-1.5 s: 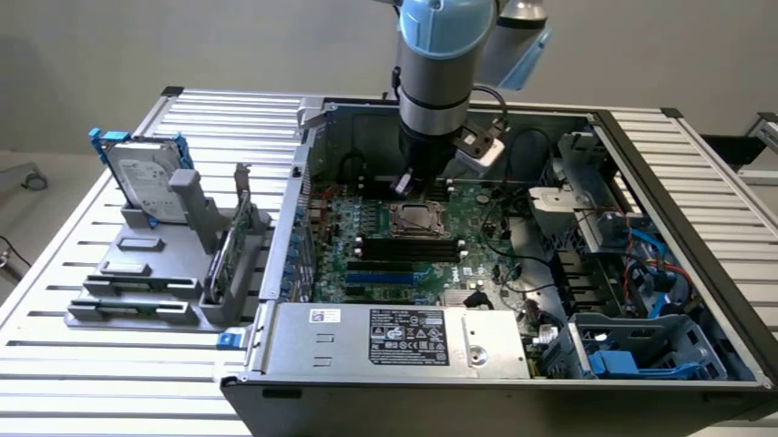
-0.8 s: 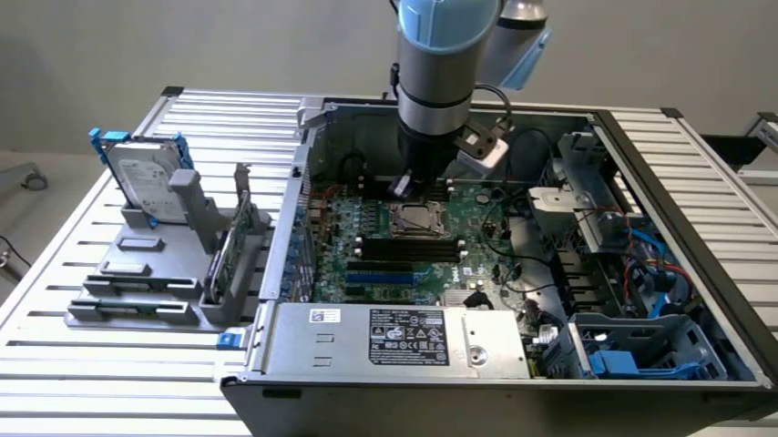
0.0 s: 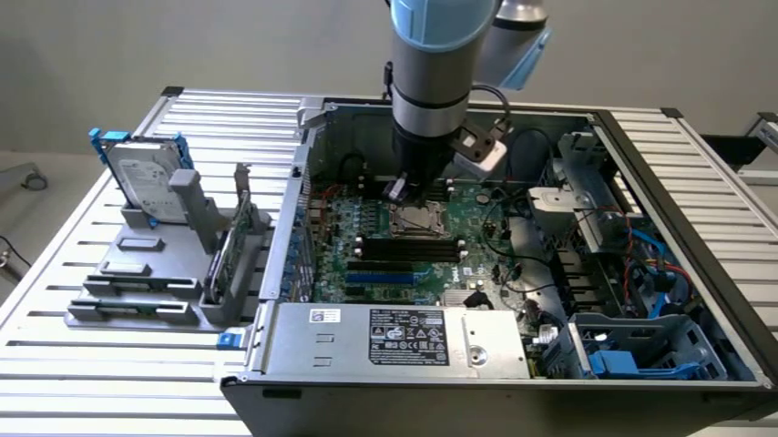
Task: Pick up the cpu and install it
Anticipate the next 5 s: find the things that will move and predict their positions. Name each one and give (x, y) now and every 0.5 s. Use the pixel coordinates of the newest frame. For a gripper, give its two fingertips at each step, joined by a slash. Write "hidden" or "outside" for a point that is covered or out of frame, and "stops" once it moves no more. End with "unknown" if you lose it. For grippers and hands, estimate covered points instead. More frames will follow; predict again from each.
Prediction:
gripper: (418, 204)/(418, 204) (414, 207)/(414, 207) (410, 210)/(410, 209) (407, 211)/(408, 211) (406, 212)/(406, 211) (406, 212)/(406, 212) (403, 214)/(403, 214) (398, 217)/(398, 217) (396, 221)/(396, 220) (393, 222)/(393, 222) (390, 223)/(391, 223)

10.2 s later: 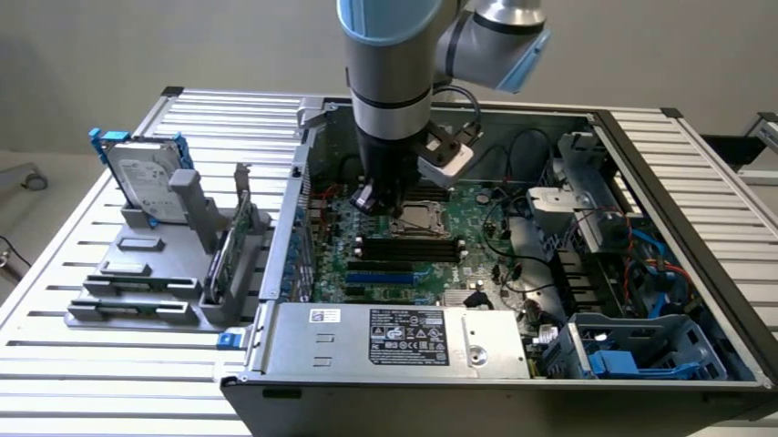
gripper: (395, 215)/(395, 214) (395, 219)/(396, 219) (393, 221)/(394, 220) (392, 224)/(393, 224) (391, 228)/(392, 227) stops

